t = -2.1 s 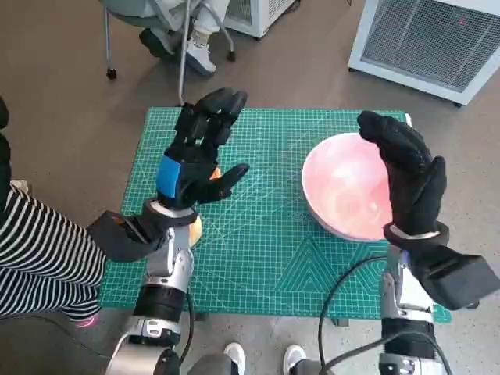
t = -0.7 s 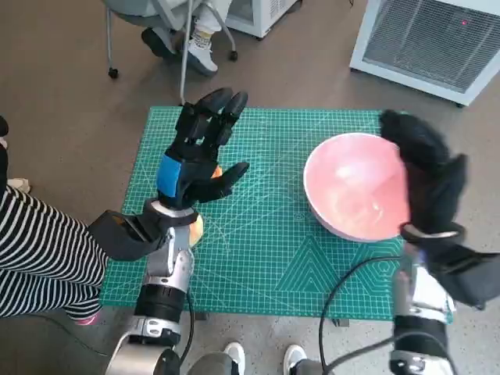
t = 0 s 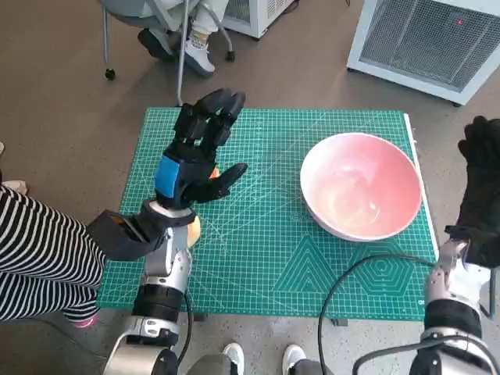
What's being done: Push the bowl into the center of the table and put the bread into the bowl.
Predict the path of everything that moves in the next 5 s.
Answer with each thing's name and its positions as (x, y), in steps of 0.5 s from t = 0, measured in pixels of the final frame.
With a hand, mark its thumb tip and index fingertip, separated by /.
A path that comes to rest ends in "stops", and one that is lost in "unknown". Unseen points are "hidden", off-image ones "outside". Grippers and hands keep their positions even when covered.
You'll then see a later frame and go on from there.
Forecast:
pink bowl: (362, 187) (362, 187) (350, 188) (326, 191) (307, 193) (292, 194) stops
hand on the left: (245, 166)/(241, 95) (240, 165)/(235, 94) (236, 165)/(231, 93) (232, 165)/(227, 93) (227, 167)/(222, 94) (231, 168)/(224, 95) (236, 169)/(230, 98) (242, 171)/(237, 100) (221, 167)/(225, 97) (186, 163)/(202, 95) (175, 170)/(197, 105)
hand on the right: (498, 147)/(480, 120) (498, 153)/(470, 132) (469, 150)/(432, 139) (428, 144)/(392, 135) (407, 140)/(369, 132) (393, 135)/(354, 128) (414, 132)/(364, 114) (445, 131)/(381, 98) (447, 149)/(372, 105) (444, 165)/(364, 116) (442, 173)/(358, 120)

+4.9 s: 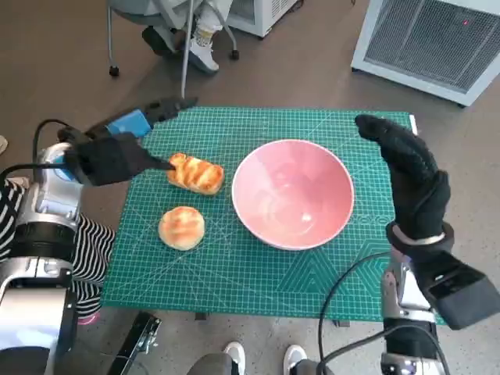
oblong bread loaf: (193, 174) (193, 174) (193, 174) (193, 174) (193, 175) (193, 177) (196, 168) (218, 163) (253, 166) (287, 170) (295, 190)
hand on the left: (173, 167)/(195, 101) (179, 182)/(204, 123) (181, 186)/(205, 134) (184, 189)/(206, 146) (186, 193)/(206, 156) (186, 195)/(207, 161) (189, 186)/(209, 153) (209, 180)/(234, 148) (240, 180)/(274, 151) (270, 180)/(314, 153) (277, 197)/(322, 170)
hand on the right: (443, 173)/(359, 120) (440, 176)/(355, 123) (442, 176)/(356, 124) (444, 177)/(358, 124) (446, 178)/(360, 125) (448, 183)/(361, 127) (448, 184)/(360, 128) (447, 186)/(359, 131) (446, 190)/(359, 135) (445, 193)/(359, 140) (446, 192)/(360, 140)

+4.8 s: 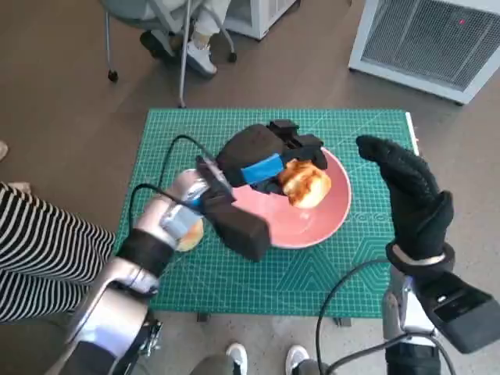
oblong bread loaf: (298, 179) (291, 206) stops
round bread bun: (180, 228) (180, 228) (180, 228) (180, 228) (180, 228) (180, 228) (184, 225) (187, 220) (188, 213) (187, 180) (229, 154)
hand on the left: (280, 190)/(323, 163) (271, 208)/(320, 181) (254, 198)/(308, 142) (201, 196)/(247, 128) (168, 216)/(211, 151) (157, 239)/(201, 180) (163, 241)/(208, 193) (171, 236)/(215, 199) (174, 228)/(214, 199) (170, 198)/(212, 164) (215, 176)/(256, 133)
hand on the right: (446, 193)/(360, 141) (445, 191)/(359, 139) (448, 193)/(359, 140) (450, 190)/(362, 139) (446, 185)/(359, 136) stops

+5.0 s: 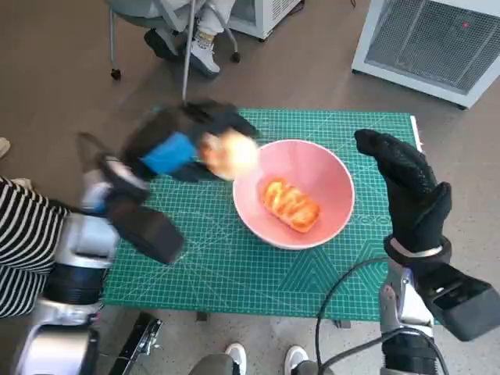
round bread bun: (229, 154) (274, 191) (273, 199) (272, 208) (270, 217) stops
hand on the left: (215, 176)/(256, 133) (257, 210)/(304, 177) (262, 197)/(297, 139) (267, 185)/(290, 102) (273, 172)/(284, 64) (251, 161)/(263, 60) (240, 164)/(256, 66) (235, 166)/(250, 68) (229, 166)/(242, 68) (226, 163)/(237, 65) (221, 162)/(231, 63)
hand on the right: (445, 184)/(359, 135) (447, 187)/(361, 138) (454, 183)/(366, 133) (461, 179)/(371, 128) (469, 175)/(377, 123) (485, 145)/(388, 91) (486, 130)/(388, 78) (484, 126)/(386, 75) (482, 123)/(383, 73) (480, 121)/(381, 71) (474, 118)/(376, 71)

